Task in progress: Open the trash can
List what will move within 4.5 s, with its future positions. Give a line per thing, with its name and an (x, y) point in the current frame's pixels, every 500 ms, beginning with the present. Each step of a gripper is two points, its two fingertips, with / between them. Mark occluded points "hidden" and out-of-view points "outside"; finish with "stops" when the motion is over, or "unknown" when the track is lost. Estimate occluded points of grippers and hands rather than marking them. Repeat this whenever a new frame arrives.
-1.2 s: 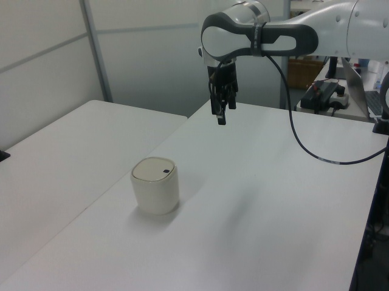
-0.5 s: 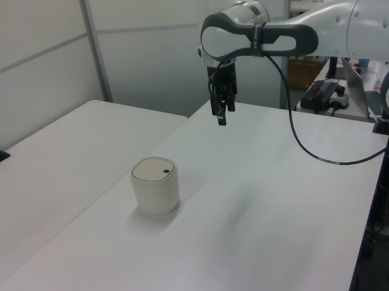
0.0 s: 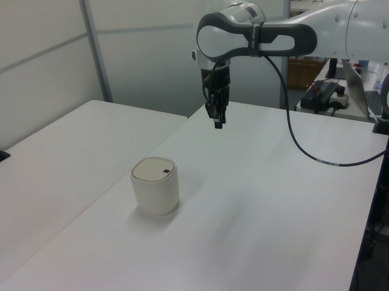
cream trash can lid: (153, 169) (153, 169) (153, 169) (153, 170) (152, 168) (145, 160) (138, 154) stops
gripper: (223, 123)/(219, 128) (191, 133)/(191, 134) (159, 160)/(159, 160) (156, 168)/(156, 168) (156, 168)/(156, 168) (166, 140)/(165, 140) (207, 115)/(201, 120) (223, 102)/(212, 116) (228, 103)/(216, 118) (229, 106)/(218, 120)

